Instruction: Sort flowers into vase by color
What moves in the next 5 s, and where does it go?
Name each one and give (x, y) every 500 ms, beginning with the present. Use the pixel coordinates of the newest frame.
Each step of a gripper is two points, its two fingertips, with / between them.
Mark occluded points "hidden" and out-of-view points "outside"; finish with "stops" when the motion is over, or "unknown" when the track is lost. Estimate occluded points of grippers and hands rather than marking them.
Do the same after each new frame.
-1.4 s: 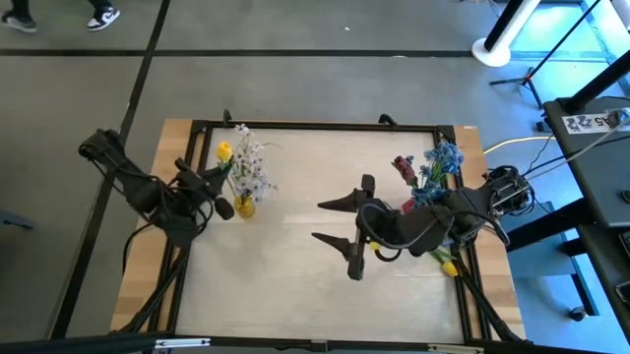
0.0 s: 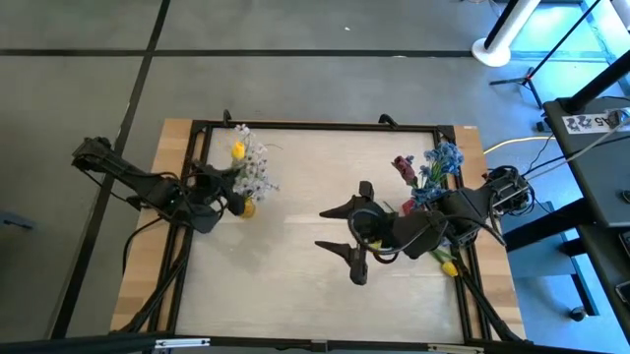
yellow tulip: (237, 161) (234, 182) (231, 203) (227, 219) (222, 217) stops
yellow tulip: (431, 248) (431, 248) (431, 248) (431, 248) (431, 248) (431, 248) (431, 248) (431, 248) (408, 255) (384, 262) (360, 269)
robot's left gripper: (241, 167)/(242, 167) (235, 177)/(240, 183) (219, 188)/(223, 195) (221, 177)/(223, 183) (214, 168)/(215, 175) (223, 170)/(223, 177) (224, 177)/(224, 184) (223, 176)/(224, 184) stops
robot's right gripper: (316, 241)/(320, 215) (323, 255)/(326, 229) (329, 268)/(334, 246) (376, 332)/(380, 310) (420, 335)/(432, 318) (433, 283)/(449, 273) (440, 270)/(449, 262) (439, 275)/(440, 274) (407, 283)/(407, 283) (386, 255)/(384, 254) (363, 244)/(361, 244)

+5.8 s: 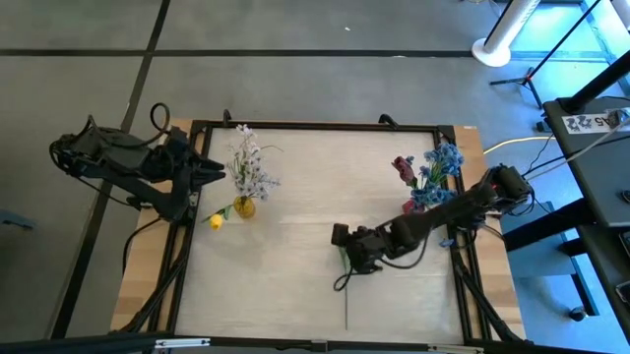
yellow tulip: (345, 261) (345, 261) (345, 261) (339, 258) (312, 239) (288, 206) (281, 211) (277, 202) (237, 179) (216, 167) (221, 168)
robot's left gripper: (225, 169)/(226, 176) (236, 183)/(237, 192) (230, 195)/(230, 204) (228, 188)/(228, 197) (236, 181)/(235, 192) (255, 185)/(255, 203) (281, 190)/(283, 208) (284, 197)/(284, 198) (240, 175)/(240, 176) (211, 151)/(211, 151) (224, 159)/(224, 159)
robot's right gripper: (348, 238)/(334, 235) (337, 270)/(347, 259) (340, 251)/(351, 246) (337, 244)/(340, 243) (297, 225)/(298, 224) (283, 197)/(283, 197) (275, 207)/(275, 207) (273, 209)/(275, 202) (283, 235)/(292, 202) (297, 230)/(312, 199) (297, 217)/(314, 189)

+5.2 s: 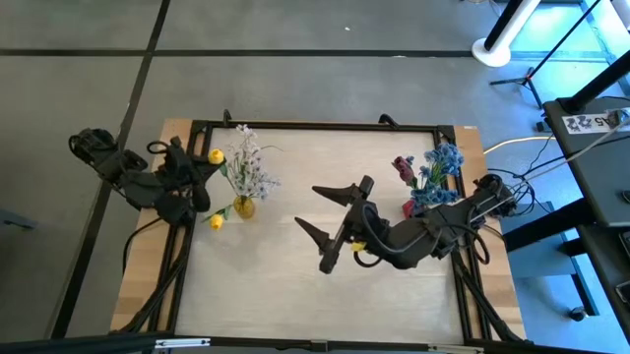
yellow tulip: (223, 168) (224, 168) (230, 176) (226, 182) (221, 182) stops
robot's left gripper: (226, 160)/(226, 161) (226, 161)/(226, 161) (232, 171)/(233, 173) (230, 178)/(233, 184) (218, 176)/(222, 186) (198, 173)/(202, 182) (196, 157)/(200, 164) (203, 147)/(202, 158) (210, 160)/(208, 172) (218, 169)/(215, 180) (211, 179)/(205, 192)
robot's right gripper: (297, 217)/(313, 188) (298, 222)/(314, 193) (300, 230)/(315, 200) (301, 236)/(316, 206) (312, 240)/(323, 210) (338, 231)/(347, 201) (309, 225)/(312, 200) (325, 215)/(325, 215) (364, 230)/(364, 227) (413, 238)/(411, 235) (448, 231)/(446, 229)

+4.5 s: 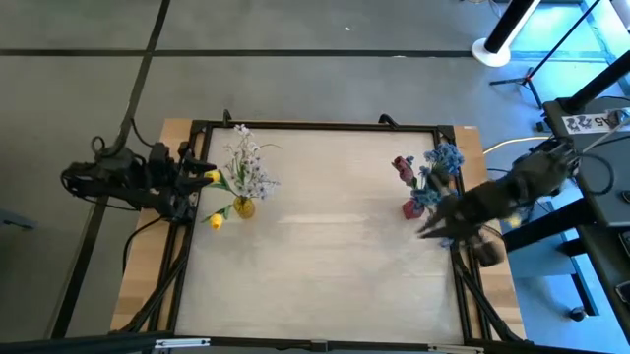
yellow tulip: (220, 216) (220, 216) (220, 216) (220, 216) (229, 207) (240, 199) (240, 213) (235, 216) stops
robot's left gripper: (218, 169)/(215, 180) (211, 179)/(205, 192) (174, 215)/(160, 226) (189, 241)/(174, 249) (213, 246)/(200, 253) (233, 232)/(223, 242) stops
robot's right gripper: (413, 238)/(411, 235) (448, 231)/(446, 229) (459, 224)/(456, 222) (464, 221)/(461, 219) (482, 209)/(479, 207) (467, 219)/(464, 217) (479, 208)/(476, 206) (471, 224)/(468, 222) (483, 263)/(480, 261) (437, 273)/(435, 272) (410, 251)/(409, 249)

